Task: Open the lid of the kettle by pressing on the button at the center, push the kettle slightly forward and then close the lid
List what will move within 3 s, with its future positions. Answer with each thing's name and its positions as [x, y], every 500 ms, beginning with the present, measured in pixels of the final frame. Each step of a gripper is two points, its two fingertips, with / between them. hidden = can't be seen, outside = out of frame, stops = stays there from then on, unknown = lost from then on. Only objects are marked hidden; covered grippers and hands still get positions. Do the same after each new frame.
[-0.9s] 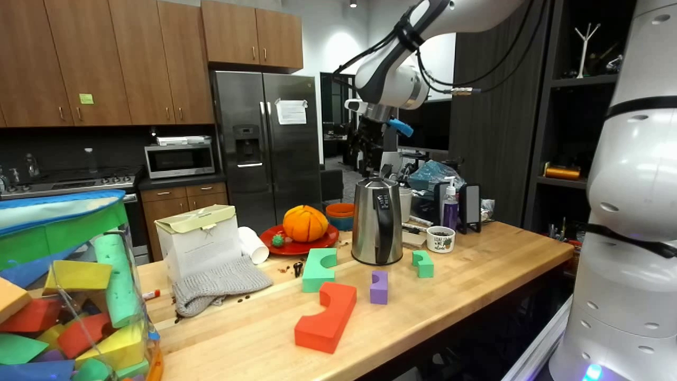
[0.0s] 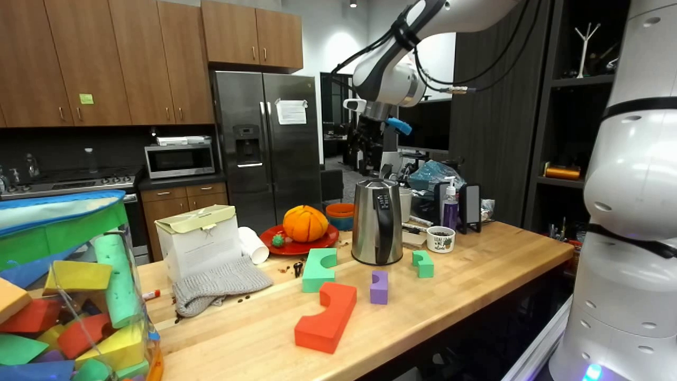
gripper: [352, 164]/[365, 176] [352, 140]/[365, 153] [370, 136]/[387, 146] [396, 145]/[417, 152] [405, 163]/[427, 169] [413, 165]/[434, 174] [417, 169]/[440, 178]

